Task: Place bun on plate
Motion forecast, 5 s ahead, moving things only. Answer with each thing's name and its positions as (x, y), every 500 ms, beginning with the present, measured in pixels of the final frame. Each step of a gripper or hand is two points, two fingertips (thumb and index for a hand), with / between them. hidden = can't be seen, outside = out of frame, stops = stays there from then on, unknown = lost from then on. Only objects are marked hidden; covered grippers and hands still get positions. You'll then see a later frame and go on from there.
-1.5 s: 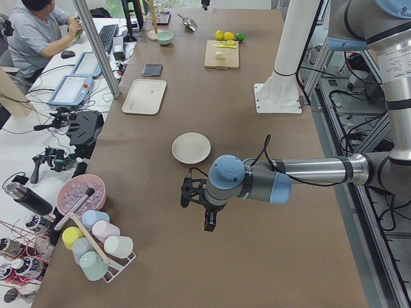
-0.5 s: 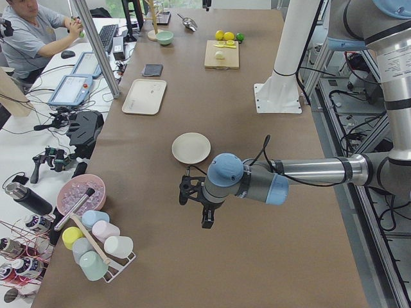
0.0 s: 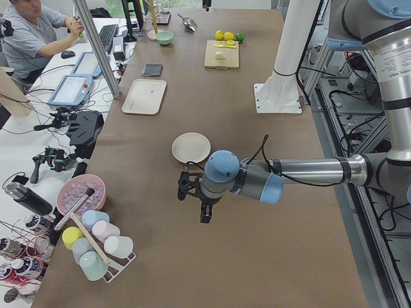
round cream plate: (191, 148) (191, 148) (191, 148) (191, 148) (191, 148) (191, 148) (191, 148) (193, 138) (198, 119) (204, 99) (205, 96)
robot's left gripper: (203, 217)/(205, 194) (202, 211)/(205, 189) (198, 202)/(203, 181) (192, 180)/(195, 163) (190, 169)/(193, 156) (185, 168)/(188, 156) (187, 166)/(189, 158) (190, 155)/(190, 154) (191, 129)/(191, 129) (204, 111)/(204, 111) (209, 104)/(209, 104)
robot's right gripper: (209, 10)/(206, 4) (211, 11)/(209, 5) (213, 12)/(210, 7) (213, 13)/(210, 8) (212, 13)/(209, 9) (212, 13)/(209, 9) (212, 13)/(209, 9) (212, 13)/(209, 9) (209, 16)/(206, 11) (205, 29)/(203, 25) (209, 42)/(207, 37)

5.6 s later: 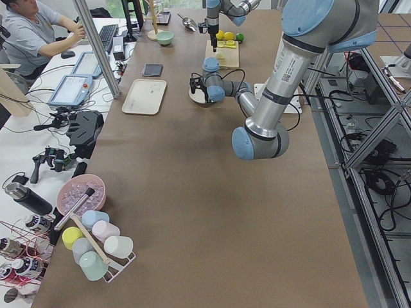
small pale bun: (220, 55) (220, 55) (218, 58) (216, 62) (214, 66) (212, 76) (210, 85) (208, 94) stops
hand on the right: (79, 23)/(82, 26) (78, 22)/(81, 26) (77, 22)/(80, 27) (76, 22)/(79, 27) (75, 22)/(77, 28) (63, 16)/(63, 20) (50, 9)/(47, 10) (39, 3)/(34, 2) (40, 4)/(35, 2) stops
robot's left gripper: (207, 102)/(207, 101) (206, 106)/(205, 95) (207, 106)/(204, 94) (208, 106)/(205, 94) (202, 112)/(200, 99) (193, 131)/(192, 117) (193, 134)/(192, 120) (192, 135)/(192, 121) (190, 137)/(190, 122) (177, 171)/(180, 153) (183, 217)/(190, 194)
robot's right gripper: (215, 51)/(213, 45) (218, 56)/(217, 50) (221, 57)/(220, 53) (219, 57)/(218, 56) (213, 67)/(213, 67) (208, 84)/(208, 84) (206, 91)/(206, 90) (207, 93)/(206, 89) (203, 86)/(202, 78) (195, 50)/(195, 44) (199, 26)/(197, 20)

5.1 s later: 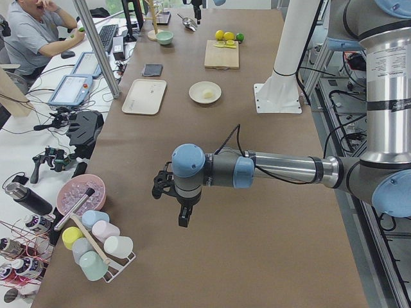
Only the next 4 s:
hand on the left: (79, 30)/(84, 33) (78, 30)/(83, 33) (77, 30)/(82, 32) (76, 26)/(81, 28) (76, 22)/(81, 25) stops
hand on the right: (42, 4)/(37, 3) (53, 12)/(46, 13) (63, 18)/(56, 22) (67, 15)/(67, 19) (71, 13)/(75, 16) (72, 14)/(76, 17) stops
robot's left gripper: (185, 220)/(192, 197) (192, 232)/(198, 209) (193, 232)/(199, 209) (193, 232)/(199, 209) (191, 231)/(197, 208) (188, 229)/(195, 206) (187, 226)/(194, 203) stops
robot's right gripper: (199, 24)/(198, 18) (209, 17)/(206, 12) (210, 15)/(207, 10) (213, 15)/(210, 11) (213, 15)/(211, 11) (214, 13)/(212, 9) stops

